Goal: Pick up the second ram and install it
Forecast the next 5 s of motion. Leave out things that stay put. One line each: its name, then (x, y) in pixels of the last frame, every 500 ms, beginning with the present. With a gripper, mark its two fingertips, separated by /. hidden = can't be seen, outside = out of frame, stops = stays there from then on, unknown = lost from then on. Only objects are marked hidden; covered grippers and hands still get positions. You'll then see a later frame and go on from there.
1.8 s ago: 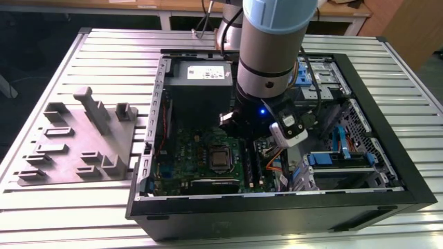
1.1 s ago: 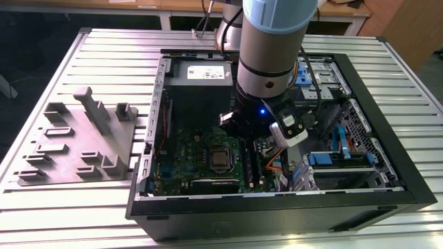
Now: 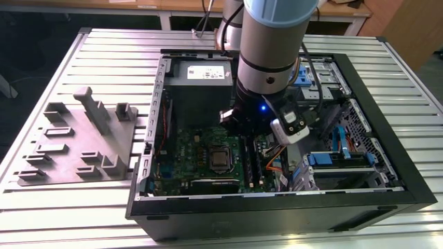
gripper: (251, 147)/(251, 147) (251, 147)/(251, 147) (251, 146)/(251, 146) (251, 144)/(250, 144) (250, 141)/(250, 141) (250, 138)/(249, 138) (251, 138)/(251, 138) (252, 136)/(252, 136) (251, 134)/(251, 134) stops

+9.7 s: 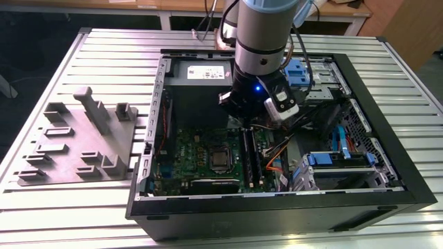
gripper: (248, 129)/(248, 129) (248, 130)/(248, 130) (249, 136)/(249, 136) (250, 142)/(250, 142) (251, 148)/(251, 148) (252, 153)/(252, 153) (252, 156)/(252, 156) (253, 159)/(253, 159) (254, 161)/(254, 161) (255, 164)/(254, 164) (255, 167)/(255, 167)

